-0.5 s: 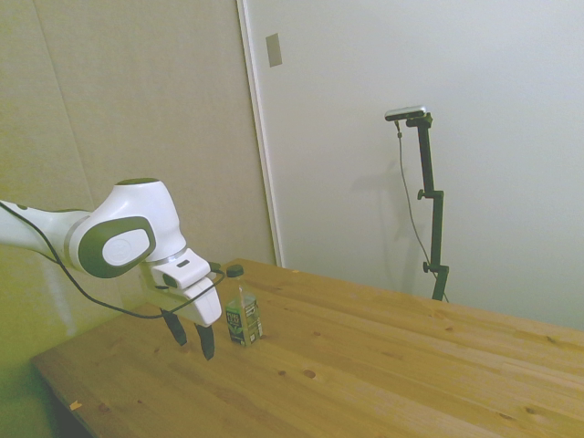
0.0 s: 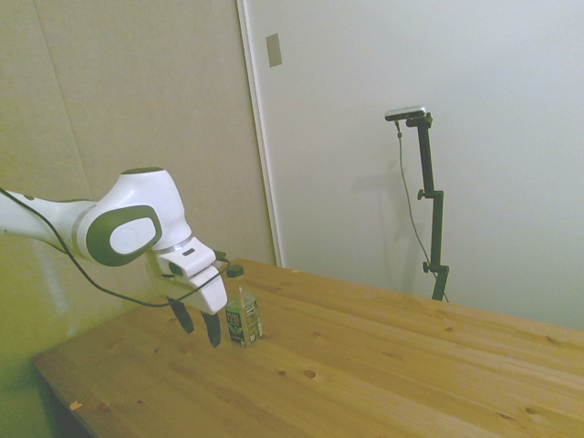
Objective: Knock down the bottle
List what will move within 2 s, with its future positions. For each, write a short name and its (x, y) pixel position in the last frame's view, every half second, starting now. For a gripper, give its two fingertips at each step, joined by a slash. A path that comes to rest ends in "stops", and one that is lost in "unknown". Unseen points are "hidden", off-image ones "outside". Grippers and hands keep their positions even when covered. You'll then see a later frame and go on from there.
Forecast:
robot gripper: (190, 333)/(215, 347) (204, 301)/(220, 308) (213, 293)/(219, 295) (222, 286)/(224, 286) (241, 279)/(243, 279)

